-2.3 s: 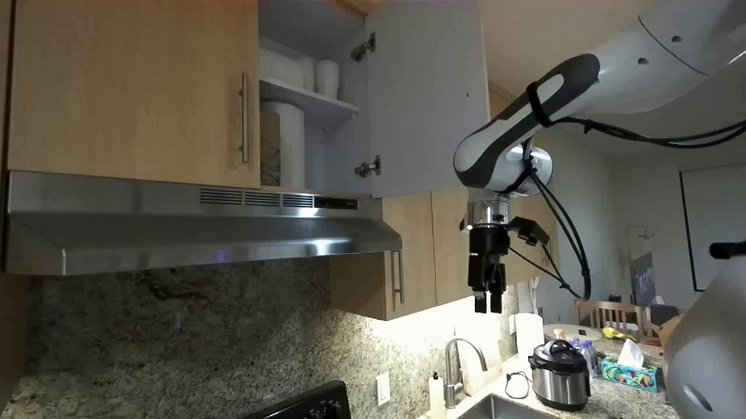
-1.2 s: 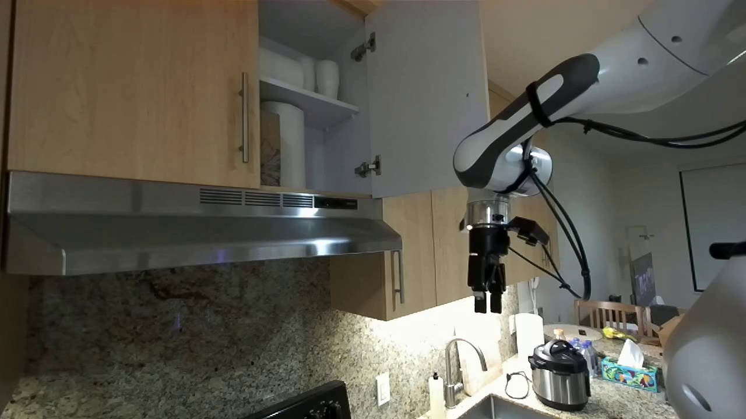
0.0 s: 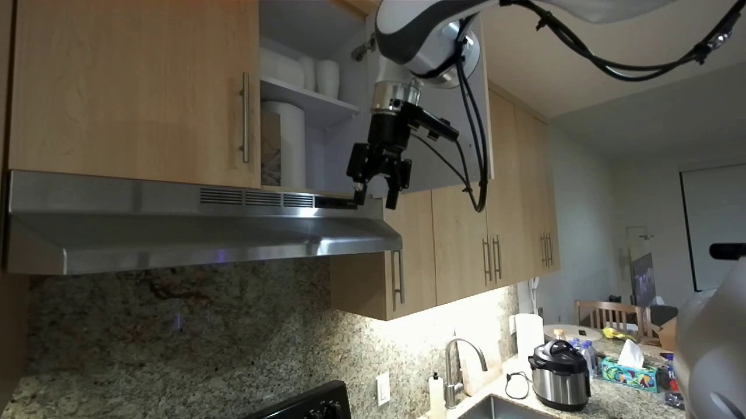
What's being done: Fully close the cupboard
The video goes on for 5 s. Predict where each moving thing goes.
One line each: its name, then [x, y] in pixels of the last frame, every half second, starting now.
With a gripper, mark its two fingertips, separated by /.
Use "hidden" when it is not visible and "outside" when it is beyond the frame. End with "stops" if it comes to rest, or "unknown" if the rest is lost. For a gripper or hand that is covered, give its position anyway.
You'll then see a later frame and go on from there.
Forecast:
wooden cupboard door: [427, 91] [427, 91] [427, 91] [427, 91] [427, 91] [427, 91] [427, 91] [427, 91] [420, 90] [413, 89] [403, 88]
gripper: [390, 209]/[360, 206] [414, 165]/[374, 157] [475, 129]/[431, 124] [566, 102]/[523, 105] [610, 129]/[585, 132] [562, 121]/[551, 125] [528, 114]/[515, 119] [505, 120]/[487, 121] [495, 119]/[474, 121] [476, 113]/[453, 114] [452, 106]/[428, 108]

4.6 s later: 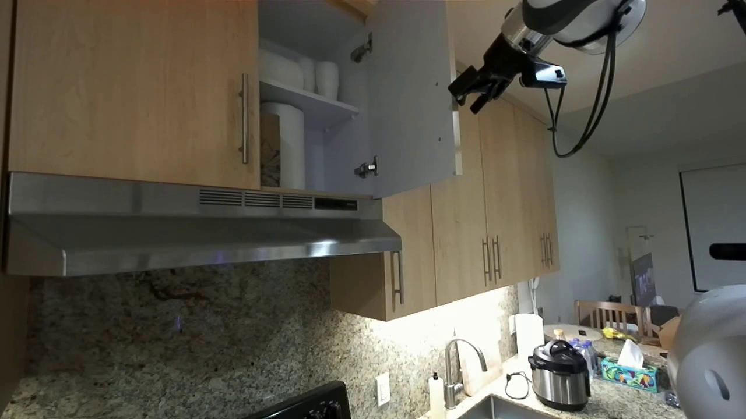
wooden cupboard door: [411, 88] [400, 87] [389, 86] [377, 85] [348, 85] [332, 87] [327, 89] [322, 91] stops
gripper: [472, 112]/[449, 113] [448, 105]/[424, 107] [423, 101]/[398, 103] [400, 100]/[373, 103] [345, 111]/[310, 108] [319, 111]/[283, 110] [308, 113]/[273, 110] [326, 132]/[289, 128] [351, 154]/[314, 150] [382, 164]/[344, 164] [428, 170]/[395, 169]

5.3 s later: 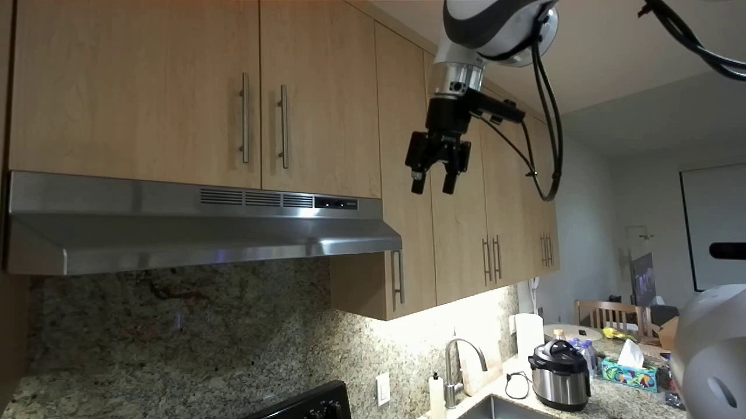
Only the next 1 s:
gripper: [447, 194]/[418, 194] [455, 247]/[428, 252] [437, 274]/[410, 281]

